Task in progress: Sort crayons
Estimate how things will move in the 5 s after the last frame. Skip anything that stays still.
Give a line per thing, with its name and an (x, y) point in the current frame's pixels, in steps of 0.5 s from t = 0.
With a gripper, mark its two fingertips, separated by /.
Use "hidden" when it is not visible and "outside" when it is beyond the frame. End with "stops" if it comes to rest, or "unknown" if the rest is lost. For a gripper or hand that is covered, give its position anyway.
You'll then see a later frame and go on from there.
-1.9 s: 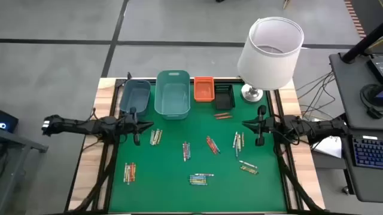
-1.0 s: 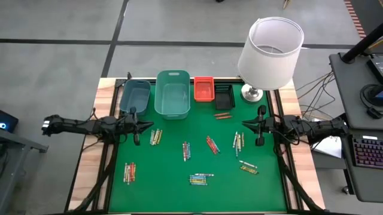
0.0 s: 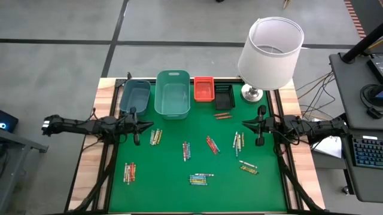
robot's left gripper: (154, 123)/(154, 123) (152, 119)/(152, 119) (145, 117)/(145, 117) (143, 116)/(143, 116) (147, 117)/(147, 117) (147, 118)/(147, 118) (141, 114)/(141, 114) (144, 115)/(144, 115) stops
robot's right gripper: (240, 126)/(240, 125) (240, 126)/(240, 125) (242, 120)/(242, 119) (231, 123)/(231, 122) (228, 133)/(229, 133) (223, 140)/(223, 140) (219, 140)/(220, 139) (212, 141)/(213, 140) (200, 143)/(200, 142) (212, 141)/(212, 140) (217, 140)/(218, 139)

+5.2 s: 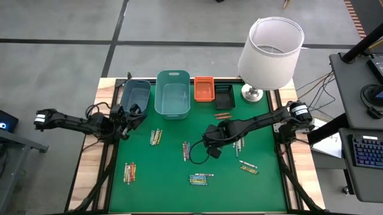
robot's right gripper: (217, 141)/(218, 140) (216, 138)/(216, 138) (215, 141)/(218, 138) (215, 143)/(217, 140) (215, 143)/(216, 141) (217, 140)/(219, 138) (214, 144)/(216, 141) (214, 143)/(216, 141) (216, 141)/(216, 140) (208, 129)/(208, 129) (201, 96)/(201, 96)

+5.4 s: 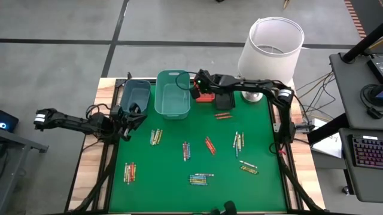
robot's left gripper: (147, 117)/(147, 117) (147, 117)/(147, 117) (147, 117)/(147, 117) (150, 120)/(150, 120) (165, 131)/(165, 131) (152, 143)/(152, 143) (152, 145)/(152, 145) (158, 145)/(158, 145) (163, 146)/(163, 146) (161, 140)/(162, 141) (160, 138)/(162, 141)
robot's right gripper: (202, 87)/(202, 86) (203, 86)/(203, 86) (200, 88)/(204, 86) (194, 106)/(197, 102) (200, 135)/(202, 129) (208, 149)/(209, 143) (212, 150)/(212, 145) (217, 147)/(218, 141) (220, 138)/(221, 132) (220, 122)/(223, 117) (221, 122)/(222, 119)

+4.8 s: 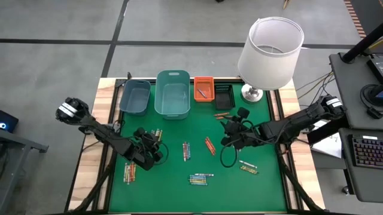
yellow crayon: (160, 137) (160, 137) (160, 137) (162, 137) (164, 138) (165, 139) (167, 139) (168, 125) (168, 110) (169, 93) hidden
robot's left gripper: (160, 137)/(162, 141) (159, 137)/(162, 140) (159, 136)/(162, 139) (162, 138)/(165, 141) (162, 138)/(165, 141) (164, 139)/(167, 141) (166, 141)/(166, 141) (167, 139)/(167, 139) (166, 113)/(166, 113) (166, 88)/(166, 88) (170, 87)/(170, 87)
robot's right gripper: (221, 121)/(223, 117) (221, 121)/(222, 119) (221, 121)/(222, 119) (221, 121)/(222, 119) (221, 121)/(222, 119) (221, 121)/(222, 119) (221, 121)/(222, 119) (217, 128)/(218, 126) (213, 135)/(214, 132) (213, 135)/(214, 132) (213, 130)/(214, 128)

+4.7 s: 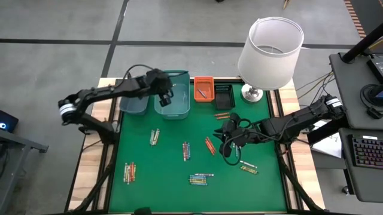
robot's left gripper: (168, 87)/(168, 87) (170, 87)/(170, 88) (169, 89)/(170, 91) (173, 86)/(173, 88) (169, 92)/(170, 94) (159, 90)/(159, 92) (160, 92)/(160, 93) (161, 93)/(161, 94) stops
robot's right gripper: (214, 135)/(214, 132) (213, 125)/(214, 122) (213, 124)/(214, 122) (213, 123)/(214, 121) (211, 118)/(212, 117) (236, 128)/(238, 127) (242, 127)/(244, 126) (238, 130)/(240, 129) (236, 136)/(240, 134) (240, 144)/(242, 141) (246, 157)/(247, 154)

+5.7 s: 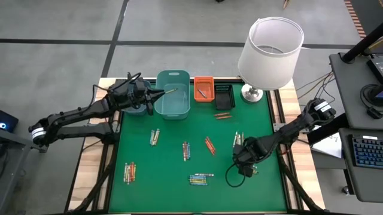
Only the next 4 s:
white crayon: (248, 164) (248, 164) (246, 161) (243, 156) (239, 151) hidden hidden hidden hidden
robot's right gripper: (245, 162)/(246, 159) (244, 163)/(245, 160) (244, 163)/(245, 160) (245, 161)/(245, 160) (238, 151)/(239, 151) (216, 116)/(216, 116) (220, 96)/(220, 96) (219, 98)/(221, 97) (217, 100)/(219, 98)

